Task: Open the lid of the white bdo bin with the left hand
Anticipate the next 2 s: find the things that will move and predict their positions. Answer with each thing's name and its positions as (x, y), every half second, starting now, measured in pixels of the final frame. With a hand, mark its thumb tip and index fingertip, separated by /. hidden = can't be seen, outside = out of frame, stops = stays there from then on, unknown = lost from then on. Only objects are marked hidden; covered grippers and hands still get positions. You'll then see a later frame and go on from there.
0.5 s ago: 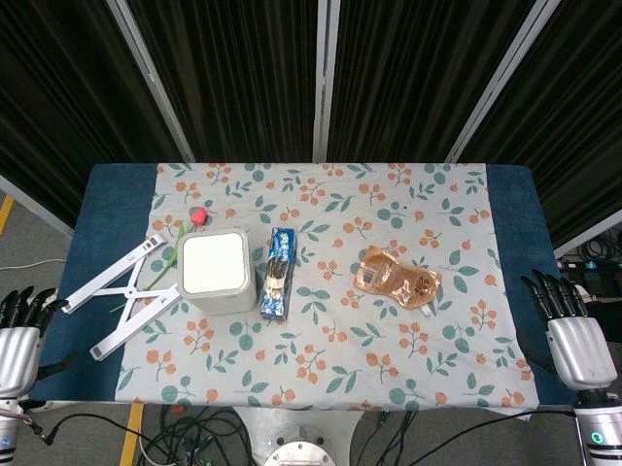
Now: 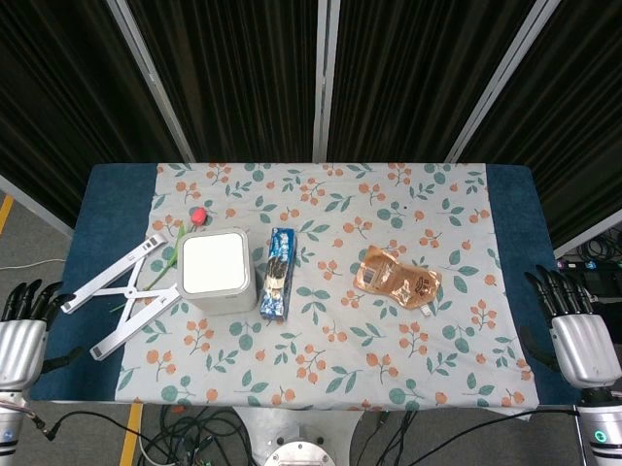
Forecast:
left robot hand: (82, 349)/(75, 297) (151, 314)/(161, 262) (196, 317)/(219, 271) (201, 326)/(224, 280) (151, 307)/(157, 255)
right robot hand: (523, 327)/(526, 273) (535, 317)/(537, 261) (534, 321)/(539, 265) (533, 323)/(537, 268) (533, 326)/(537, 271)

